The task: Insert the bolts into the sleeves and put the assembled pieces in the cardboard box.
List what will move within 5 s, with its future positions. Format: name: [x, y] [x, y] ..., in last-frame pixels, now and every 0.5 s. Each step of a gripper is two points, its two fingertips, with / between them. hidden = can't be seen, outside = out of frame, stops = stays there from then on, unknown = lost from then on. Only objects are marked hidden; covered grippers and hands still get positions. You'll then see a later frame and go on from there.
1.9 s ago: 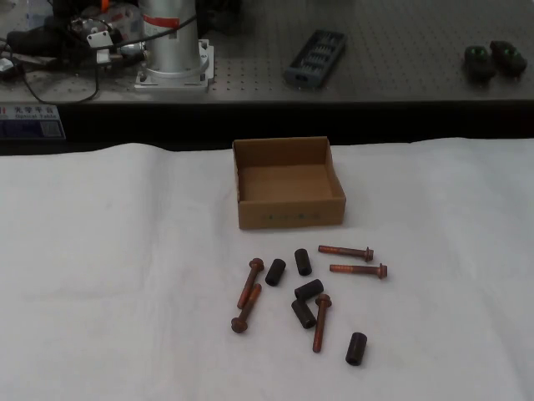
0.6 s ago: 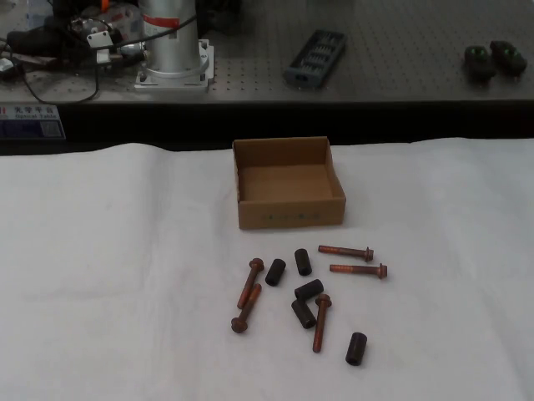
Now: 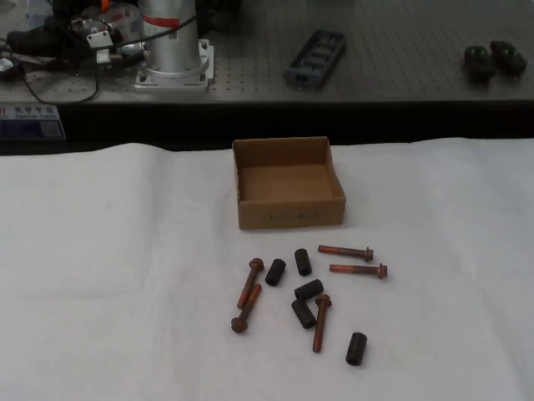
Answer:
left gripper: outside outside outside [28, 387]/[23, 382] [24, 352]/[18, 343] [17, 305]/[12, 295] [19, 281]/[14, 270] [20, 281]/[15, 270] [20, 281]/[15, 270] [21, 283]/[16, 271] [22, 286]/[18, 274]
right gripper: outside outside outside outside outside [438, 271]/[464, 283] [354, 306]/[383, 314] [347, 331]/[376, 341] [342, 344]/[369, 353] [343, 347]/[366, 354] [343, 341]/[362, 347]

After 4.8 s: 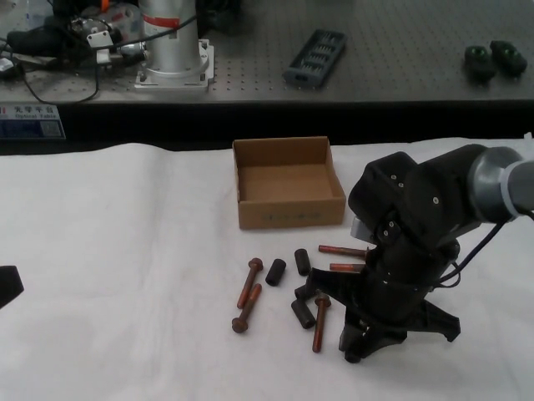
black cylindrical sleeve: [355, 347] [356, 333] [395, 300] [434, 322] [474, 345] [495, 361] [490, 366] stops
rusty bolt: [251, 282] [251, 282] [251, 282] [251, 282] [251, 282] [251, 282] [251, 282] [251, 282] [248, 282] [244, 282] [246, 261]
left gripper: [21, 283]/[17, 272] [23, 289]/[20, 277] [85, 333]/[83, 322] [148, 317]/[139, 307] [211, 300]/[195, 291] [252, 293]/[233, 284] [259, 291]/[241, 283] [262, 279]/[244, 274] [258, 278]/[241, 273] [252, 280]/[238, 275] [254, 258]/[241, 253]
right gripper: [343, 347]/[362, 353] [344, 333]/[362, 338] [380, 300]/[395, 303] [420, 319]/[430, 325] [459, 338]/[465, 346] [480, 351]/[482, 362] [474, 357]/[476, 367] stops

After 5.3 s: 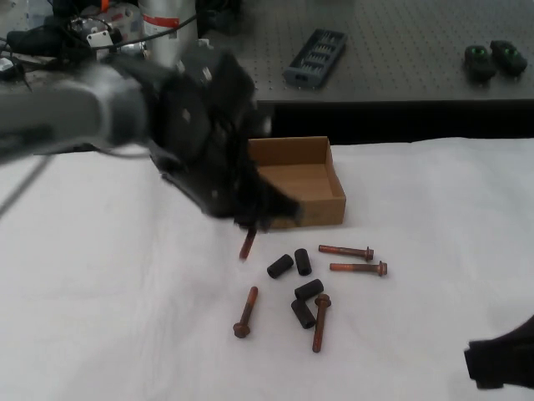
black cylindrical sleeve: [486, 365] [403, 302] [304, 228] [250, 220] [247, 220] [247, 222] [242, 216] [239, 205] [247, 201] [256, 203] [258, 225]
rusty bolt: [253, 229] [275, 179] [233, 111] [239, 131] [238, 126] [234, 125] [237, 120] [240, 120] [243, 119] [254, 126] [262, 147]
left gripper: [261, 225]/[248, 220] [284, 163]/[276, 156] [247, 84]/[239, 77] [253, 104]/[246, 98] [251, 98]/[246, 92] [247, 97]/[241, 92] [250, 90]/[244, 85] [253, 90]/[247, 84] [252, 88]/[247, 83] [256, 98]/[251, 92] [264, 119]/[260, 114]
right gripper: [470, 356]/[471, 366] [391, 295]/[392, 306] [295, 222]/[296, 232] [241, 214]/[241, 224] [239, 214]/[239, 225] [238, 216]/[238, 227] [233, 210]/[234, 221] [230, 199]/[231, 209] [239, 195]/[240, 205] [248, 197]/[248, 207] [249, 220]/[249, 230]

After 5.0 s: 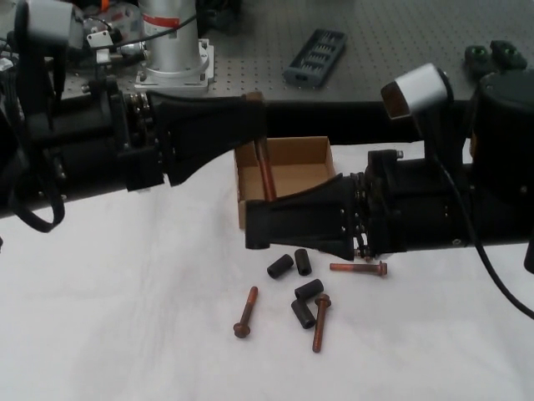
black cylindrical sleeve: [258, 225] [254, 238] [251, 251] [256, 246] [255, 244] [255, 243] [255, 245] [258, 234] [264, 213] [267, 210] [271, 216]
rusty bolt: [262, 147] [260, 149] [258, 151] [233, 148] [243, 160] [245, 171] [252, 187] [258, 198] [263, 209] [267, 223] [272, 229]
left gripper: [264, 119]/[260, 114] [262, 122]/[258, 116] [259, 124]/[256, 119] [234, 122]/[230, 116] [245, 133]/[242, 127] [248, 143]/[245, 137] [257, 160]/[255, 154] [265, 172]/[262, 166] [271, 180]/[265, 170] [256, 166]/[248, 151] [205, 113]/[199, 100]
right gripper: [249, 220]/[249, 230] [246, 233]/[246, 243] [242, 246]/[243, 256] [247, 240]/[248, 250] [247, 238]/[247, 248] [246, 237]/[247, 247] [246, 239]/[247, 249] [249, 228]/[250, 238] [256, 207]/[256, 217] [258, 205]/[259, 215] [262, 210]/[263, 220]

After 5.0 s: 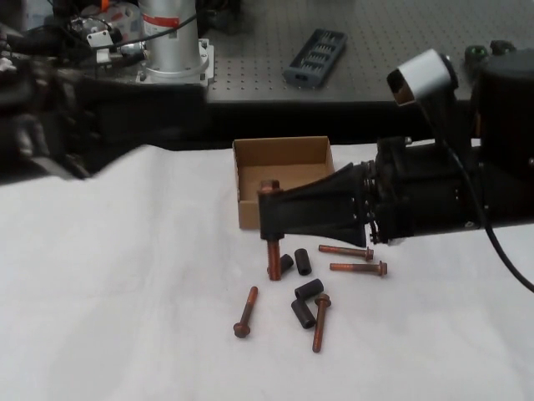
black cylindrical sleeve: [271, 216] [282, 167] [284, 154] [297, 161] [294, 168] [290, 174] stops
rusty bolt: [272, 229] [282, 177] [284, 161] [298, 168] [295, 173] [292, 179] stops
left gripper: [205, 113]/[199, 100] [108, 109]/[98, 95] outside outside outside outside outside [56, 393]/[49, 389] [69, 367]/[65, 358] [64, 329]/[59, 321] [57, 304]/[52, 295]
right gripper: [262, 210]/[263, 220] [273, 163]/[276, 171] [275, 150]/[279, 158] [293, 156]/[298, 164] [298, 157]/[303, 166] [303, 158]/[308, 168] [385, 267]/[379, 281] [482, 350]/[457, 364] [455, 330]/[439, 342] [335, 286]/[351, 304] [356, 260]/[372, 280]

